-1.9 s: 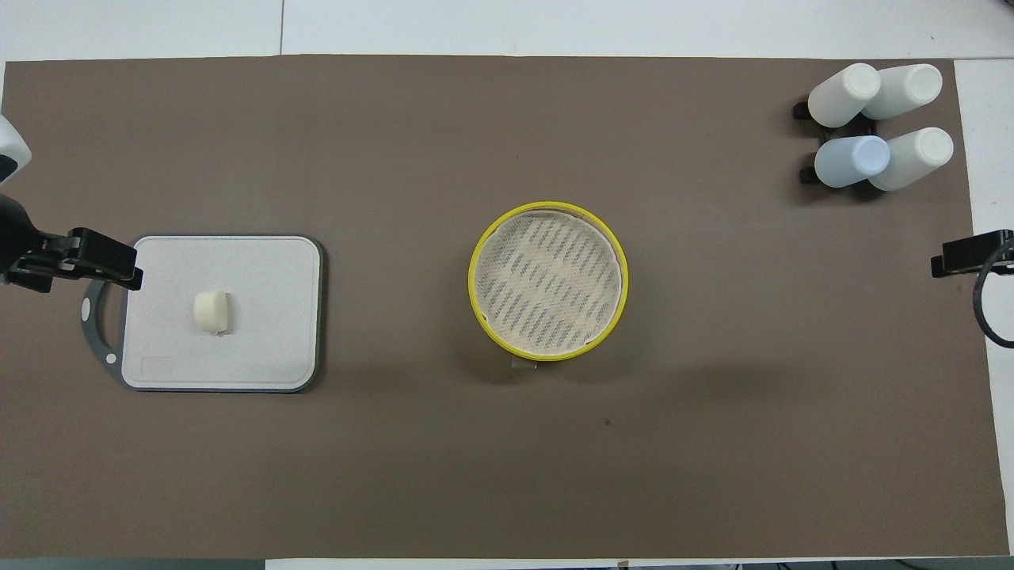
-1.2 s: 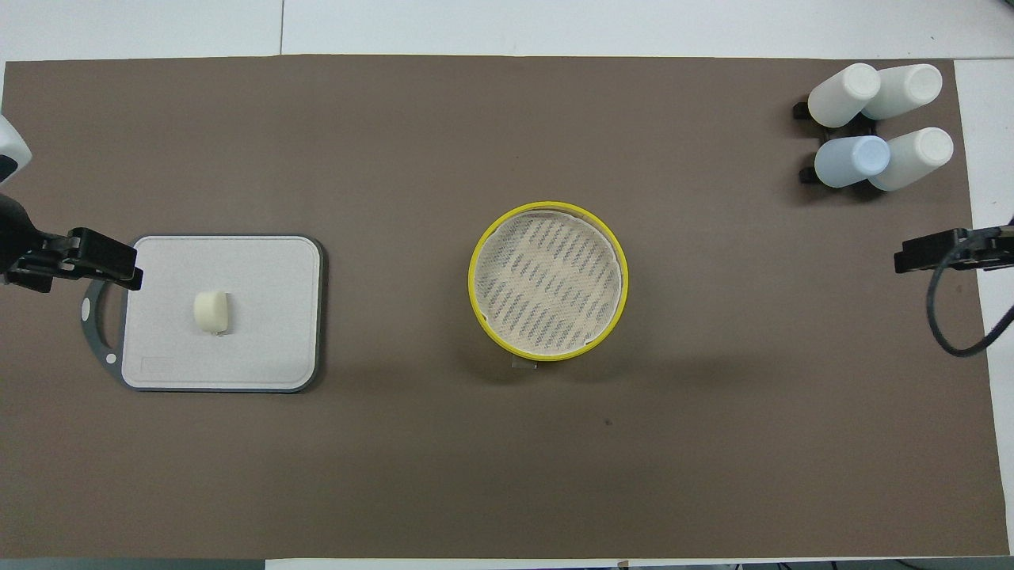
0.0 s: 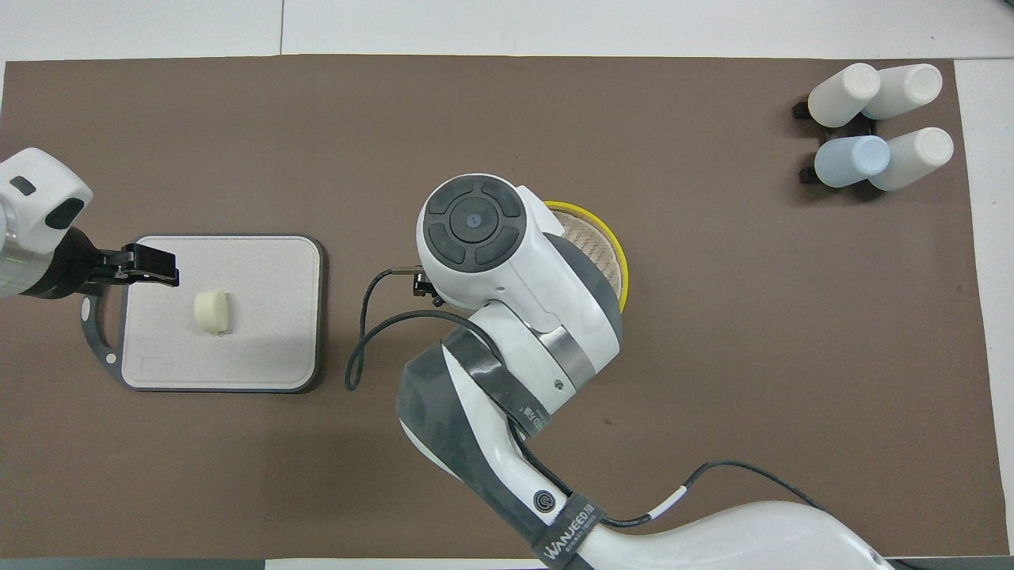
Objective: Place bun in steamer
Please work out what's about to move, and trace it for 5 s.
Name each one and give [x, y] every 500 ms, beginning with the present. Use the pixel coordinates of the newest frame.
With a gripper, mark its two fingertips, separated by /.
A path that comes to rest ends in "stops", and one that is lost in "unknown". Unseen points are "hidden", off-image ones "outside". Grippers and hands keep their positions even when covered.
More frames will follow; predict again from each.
small white bun: [211, 312] [211, 312] [211, 312] [211, 312] [216, 302] [290, 279] [497, 269] hidden hidden hidden [547, 299]
yellow-rimmed woven steamer lid: [548, 280] [548, 280] [548, 280] [556, 285] [570, 293] hidden [894, 138] [891, 141] [888, 146] [884, 149] [872, 150]
robot's left gripper: [169, 276]/[97, 286] [221, 288]/[161, 297] [228, 292]/[172, 302] [229, 302]/[186, 309] [217, 302]/[204, 304] [286, 247]/[271, 252] [506, 251]/[491, 258] [543, 268]/[530, 274] [547, 285]/[534, 290] [562, 286]/[526, 300] [526, 232]/[471, 261]
robot's right gripper: [516, 297]/[449, 294] [504, 298]/[442, 295] [504, 301]/[447, 296] [481, 299]/[471, 298] [518, 255]/[512, 255] [735, 173]/[728, 174] [824, 162]/[817, 163] [825, 171]/[818, 173] [821, 175]/[815, 177] [820, 177]/[813, 179] [809, 175]/[803, 177]

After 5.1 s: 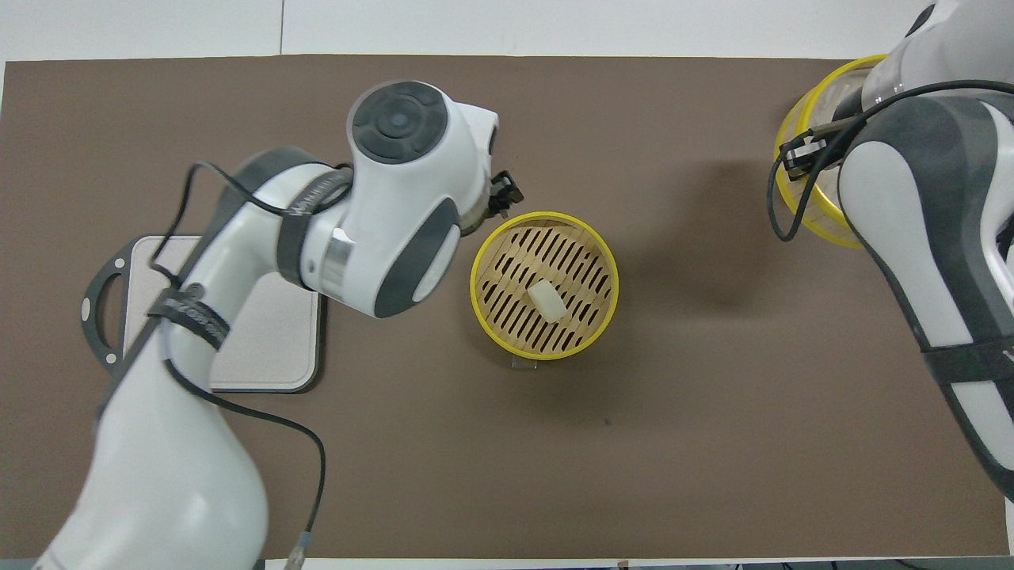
yellow-rimmed woven steamer lid: [870, 150] hidden [596, 280] [564, 291] [552, 292] [551, 287] stops
robot's left gripper: [496, 210]/[440, 244] [312, 149]/[255, 195] [184, 151]/[117, 193] [170, 195]/[90, 220] [150, 247]/[64, 260] [123, 291]/[37, 300] [121, 272]/[35, 280] [132, 273]/[47, 280] stops
robot's right gripper: [796, 173]/[790, 175] [616, 213]/[610, 213] [518, 271]/[512, 269] [483, 281]/[477, 279] [479, 277]/[474, 276] [479, 272]/[474, 271] [479, 269]/[473, 267] [474, 273]/[468, 272] [476, 271]/[470, 270] stops

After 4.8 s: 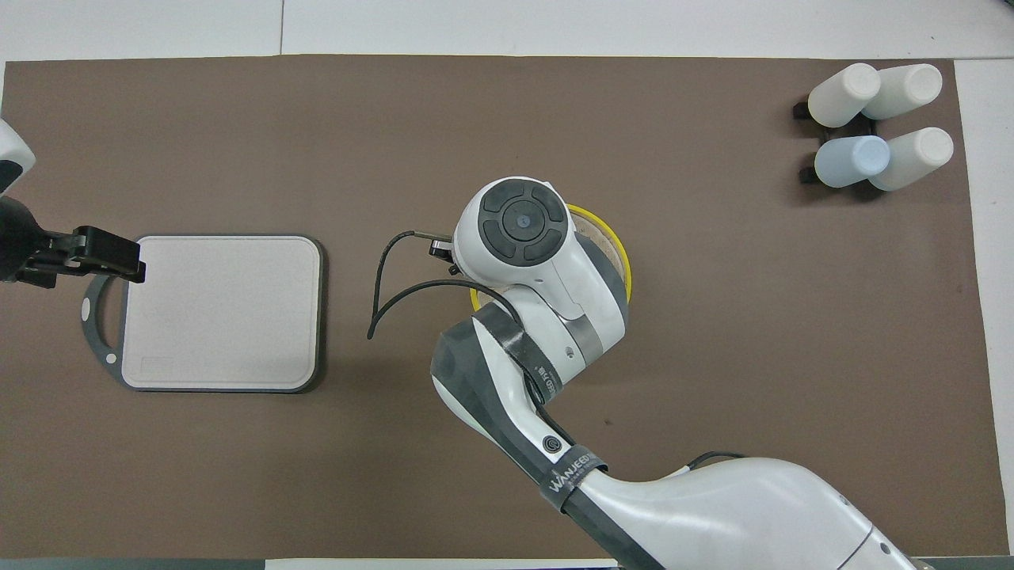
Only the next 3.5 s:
robot's right gripper: [479, 266]/[474, 264] [479, 266]/[473, 265] [478, 266]/[473, 265] [479, 267]/[471, 265] [538, 252]/[483, 243] [752, 200]/[676, 215] [883, 233]/[803, 247] [958, 228]/[875, 230]

